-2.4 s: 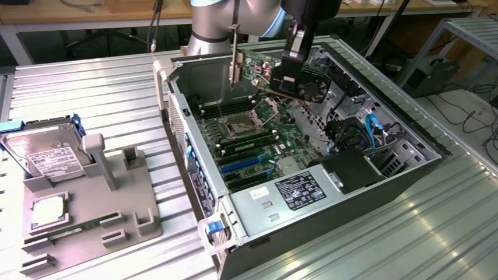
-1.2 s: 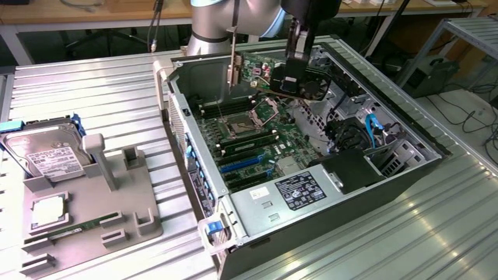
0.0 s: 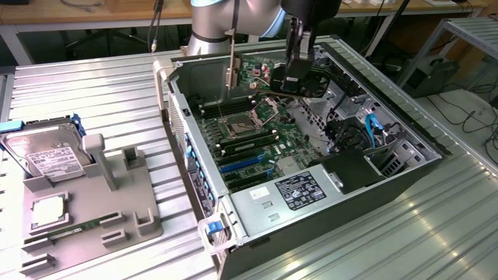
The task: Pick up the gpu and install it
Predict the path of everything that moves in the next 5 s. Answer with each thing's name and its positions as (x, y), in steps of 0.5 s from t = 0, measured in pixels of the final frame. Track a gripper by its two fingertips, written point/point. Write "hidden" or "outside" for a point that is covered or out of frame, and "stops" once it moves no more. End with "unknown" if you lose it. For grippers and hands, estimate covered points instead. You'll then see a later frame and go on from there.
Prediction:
green graphics card with black fan: (279, 76) (278, 77) (278, 77) (278, 78) (278, 78) (277, 78) (277, 79) (276, 79) (276, 80) (275, 82) (273, 85)
gripper: (289, 82)/(289, 89) (288, 82)/(289, 89) (288, 81)/(289, 88) (287, 81)/(289, 88) (286, 81)/(289, 88) (285, 80)/(288, 87) (284, 80)/(288, 87) (283, 80)/(288, 87) (282, 81)/(287, 88) (281, 83)/(286, 90) (279, 86)/(283, 93)

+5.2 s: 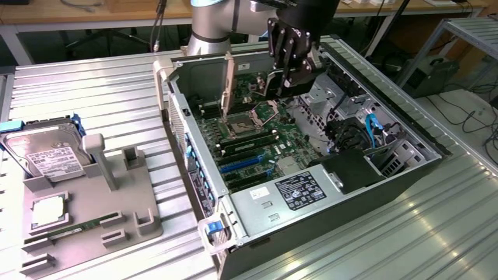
green graphics card with black fan: (272, 86) (271, 87) (270, 89) (270, 90) (270, 91) (269, 93) (269, 95) (268, 98) (267, 100) stops
gripper: (278, 87)/(282, 94) (277, 89)/(281, 96) (276, 90)/(281, 97) (276, 91)/(280, 98) (275, 92)/(280, 99) (275, 94)/(279, 101) (274, 96)/(279, 103) (273, 98)/(278, 105) (273, 101)/(277, 108) stops

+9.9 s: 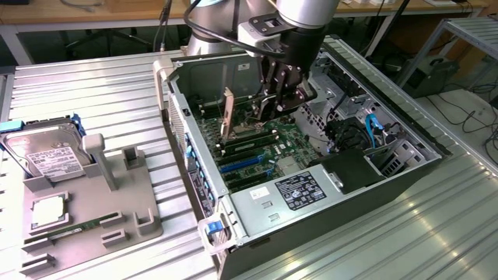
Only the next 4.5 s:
green graphics card with black fan: (267, 112) (266, 114) (265, 116) (264, 118) (262, 120) (261, 121) stops
gripper: (270, 109)/(275, 116) (269, 111)/(274, 117) (268, 113)/(274, 119) (268, 115)/(273, 121) (266, 118)/(271, 124) (265, 119)/(270, 126) (264, 120)/(269, 127) stops

